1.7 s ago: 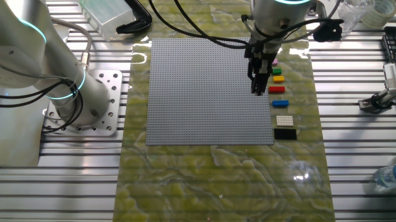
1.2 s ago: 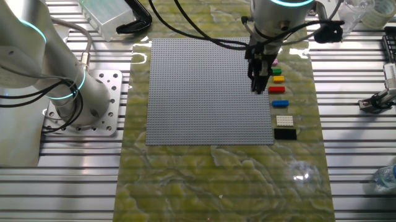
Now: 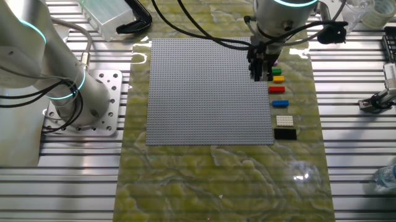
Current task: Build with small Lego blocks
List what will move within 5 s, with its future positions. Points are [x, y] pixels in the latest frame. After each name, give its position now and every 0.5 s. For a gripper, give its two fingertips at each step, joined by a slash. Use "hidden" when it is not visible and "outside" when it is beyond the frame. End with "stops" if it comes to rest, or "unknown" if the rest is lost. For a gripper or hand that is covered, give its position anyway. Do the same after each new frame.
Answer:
black robot gripper: [256, 81]/[267, 80] [257, 81]/[268, 80] [257, 75]/[268, 75] [257, 68]/[268, 68] [259, 62]/[269, 61] [272, 59]/[282, 57] [276, 58]/[287, 56] [279, 60]/[289, 58] stops

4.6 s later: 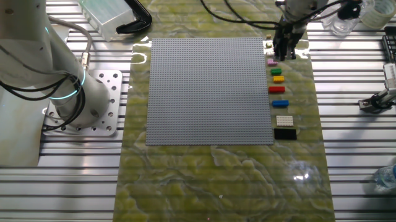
black robot gripper: [280, 61]/[291, 59] [281, 62]/[291, 60] [282, 63]/[292, 61] [282, 64]/[292, 62] [282, 67]/[292, 65] [283, 73]/[294, 70] [286, 82]/[296, 79] [286, 88]/[296, 85] [284, 91]/[294, 88] stops

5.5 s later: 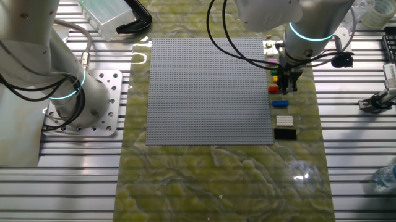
red Lego brick: [277, 89] [277, 89] [277, 89] [277, 89] [277, 89] [277, 89] [277, 89] [277, 89] [277, 89] [274, 88] [269, 88]
black robot gripper: [283, 94]/[292, 91] [282, 94]/[291, 91] [282, 94]/[290, 91] [282, 94]/[290, 91] [282, 94]/[290, 91] [282, 94]/[289, 91] [282, 93]/[286, 90] [282, 93]/[286, 90] [282, 92]/[287, 89] [279, 92]/[284, 89] [273, 92]/[278, 89]

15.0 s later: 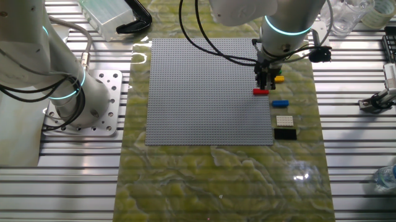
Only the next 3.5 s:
black robot gripper: [262, 89]/[272, 89] [260, 91]/[270, 91] [260, 93]/[270, 92] [261, 91]/[271, 90] [263, 89]/[273, 89] [263, 87]/[273, 86] [263, 84]/[273, 84] [262, 81]/[273, 81]

